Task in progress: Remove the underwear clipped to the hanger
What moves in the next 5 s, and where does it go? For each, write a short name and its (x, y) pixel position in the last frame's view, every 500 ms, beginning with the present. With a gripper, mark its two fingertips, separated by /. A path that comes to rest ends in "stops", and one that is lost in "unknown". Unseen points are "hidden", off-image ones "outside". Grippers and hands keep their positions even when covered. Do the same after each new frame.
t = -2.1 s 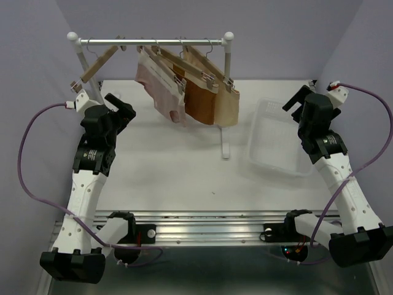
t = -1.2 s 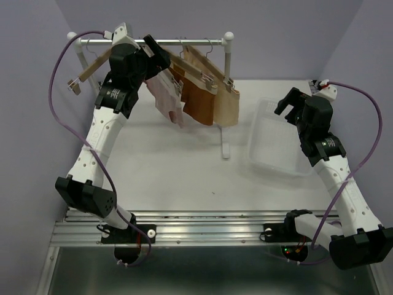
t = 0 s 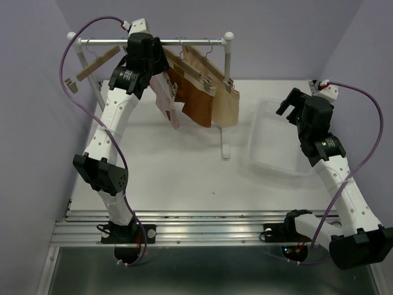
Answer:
pink underwear: (163, 90) (160, 90) (158, 90) (154, 92) (152, 102) (153, 125) (163, 151) (182, 174) (187, 180) (188, 181) (186, 183)
wooden clip hanger: (160, 65) (156, 64) (152, 64) (148, 66) (146, 77) (148, 103) (158, 133) (177, 159) (185, 165) stops
brown underwear: (190, 92) (188, 92) (186, 92) (185, 93) (184, 96) (183, 97) (183, 95) (184, 90) stops
robot's left gripper: (150, 65)/(164, 61) (155, 67)/(157, 66) (154, 67)/(157, 66) (148, 62)/(151, 62) (145, 70)/(148, 70) (147, 100)/(150, 100) (162, 139)/(164, 139) (179, 167)/(181, 168) (188, 169)/(190, 170) (189, 167)/(191, 169) (186, 169)/(188, 171)
robot's right gripper: (284, 102)/(306, 111) (284, 102)/(305, 112) (283, 102)/(305, 111) (280, 102)/(302, 110) (279, 101)/(301, 109) (270, 100)/(293, 102) (238, 123)/(246, 103) (222, 143)/(217, 120) (225, 152)/(217, 130) (224, 158)/(215, 136) (221, 160)/(213, 141)

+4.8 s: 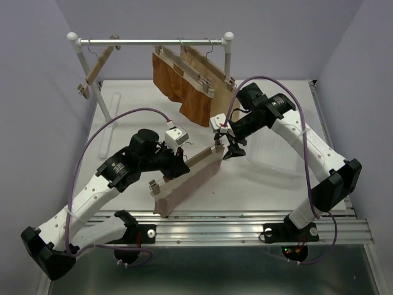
pink underwear: (187, 183) (185, 184) (184, 184) (183, 184) (183, 183) (183, 183) (184, 182) (184, 182) (175, 190) (169, 196) (168, 198)
wooden clip hanger: (187, 165) (186, 167) (186, 167) (185, 167) (185, 166) (185, 165) (185, 164) (185, 164) (185, 165) (183, 164) (179, 164)
brown underwear: (185, 89) (186, 90) (185, 91) (185, 92) (185, 93) (184, 94) stops
robot's right gripper: (221, 159)/(213, 141) (219, 159)/(212, 141) (217, 155)/(213, 145) (217, 154)/(214, 147) (217, 151)/(214, 144) (218, 156)/(212, 144) (218, 157)/(211, 140) (217, 153)/(212, 137) (216, 146)/(216, 145) (217, 149)/(214, 139) (212, 144)/(212, 120)

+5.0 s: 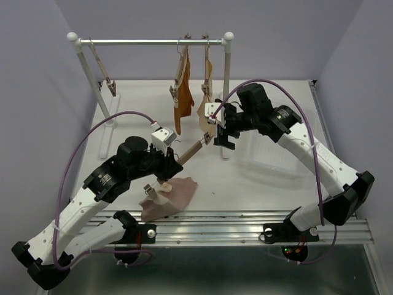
pink underwear: (168, 198) (165, 200) (162, 202) (171, 201) (181, 197) (184, 195) (185, 194) (187, 193) (187, 192) stops
wooden clip hanger: (179, 164) (163, 155) (158, 152) (181, 145) (193, 140) (196, 138) (199, 136) (200, 135) (201, 132) stops
brown underwear: (182, 95) (181, 93) (182, 91) stops
robot's left gripper: (180, 166)/(182, 167) (166, 158)/(168, 159) (162, 153)/(165, 153) (182, 148)/(183, 149) (196, 143)/(197, 144) (199, 144)/(200, 145) (194, 140)/(203, 148) (184, 151)/(196, 158) (180, 157)/(194, 162) (182, 160)/(194, 165) (184, 161)/(191, 165)
robot's right gripper: (212, 144)/(212, 120) (201, 119)/(213, 97) (211, 104)/(232, 95) (205, 123)/(219, 112) (197, 139)/(201, 126) (196, 134)/(196, 123) (196, 128)/(196, 127) (200, 125)/(200, 124) (200, 123)/(201, 122) (199, 119)/(199, 119) (200, 118)/(200, 118)

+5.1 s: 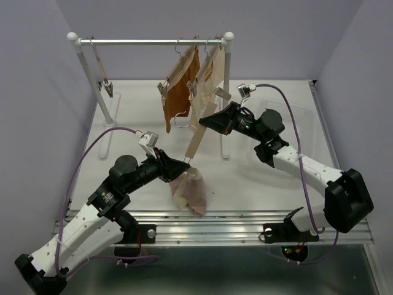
pink underwear: (189, 190) (189, 191) (190, 192) (190, 192) (190, 192) (190, 192) (190, 192) (198, 177) (214, 145) (268, 115) (272, 142)
wooden clip hanger: (201, 130) (202, 129) (203, 129) (203, 130) (201, 129) (181, 120) (134, 119) (127, 126) (132, 128) (136, 125) (145, 113)
robot's left gripper: (186, 163)/(189, 164) (186, 165)/(187, 165) (185, 150)/(199, 157) (199, 143)/(203, 146) (197, 143)/(200, 145) (180, 137)/(183, 138) (131, 131)/(134, 130) (129, 143)/(132, 142) (135, 143)/(138, 142) (140, 139)/(143, 138) (148, 130)/(151, 130)
robot's right gripper: (200, 119)/(200, 118) (199, 120)/(199, 119) (200, 118)/(200, 118) (201, 120)/(201, 119) (201, 124)/(201, 119) (204, 133)/(210, 120) (187, 176)/(197, 159) (186, 198)/(192, 180) (197, 162)/(197, 162) (276, 111)/(276, 111) (270, 123)/(292, 127)

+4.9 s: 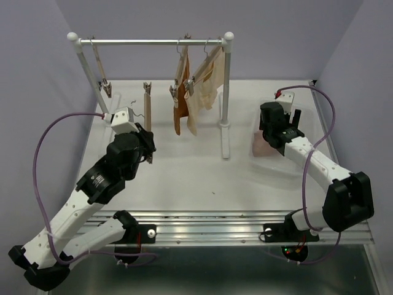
wooden clip hanger: (148, 120) (136, 93) (133, 64) (120, 60) (115, 60) stops
robot's left gripper: (148, 133)/(151, 133) (137, 105)/(140, 105) (133, 78)/(137, 78) (119, 69)/(123, 69) (114, 68)/(117, 68) (115, 69)/(118, 69) (107, 68)/(123, 67) (96, 60)/(122, 57) (148, 64)/(173, 62) (169, 65)/(193, 63) (172, 67)/(192, 66)
robot's right gripper: (270, 121)/(292, 124) (270, 115)/(293, 120) (270, 116)/(293, 121) (270, 116)/(293, 121) (270, 115)/(294, 119) (270, 116)/(294, 120) (269, 115)/(292, 119) (267, 115)/(290, 119) (264, 114)/(288, 118) stops

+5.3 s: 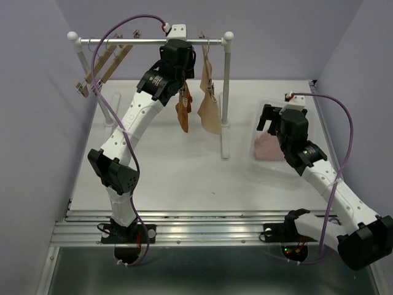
brown underwear: (184, 97) (181, 97) (180, 94) (175, 96) (177, 109) (176, 142) (177, 168) (183, 172) stops
wooden clip hanger: (182, 65) (181, 64) (180, 62) (174, 65) (175, 81) (175, 121) (178, 153) (184, 159) stops
robot's left gripper: (174, 67)/(188, 67) (179, 67)/(181, 67) (178, 63)/(180, 63) (173, 63)/(175, 64) (175, 77)/(177, 77) (170, 122)/(172, 122) (179, 158)/(180, 159) (183, 160)/(185, 161) stops
robot's right gripper: (262, 116)/(285, 118) (262, 116)/(285, 118) (262, 117)/(285, 119) (262, 117)/(285, 119) (260, 117)/(283, 119) (239, 131)/(257, 119) (229, 145)/(228, 122) (228, 150)/(220, 127) (220, 153)/(213, 130) (219, 153)/(212, 133) (216, 144)/(215, 140)

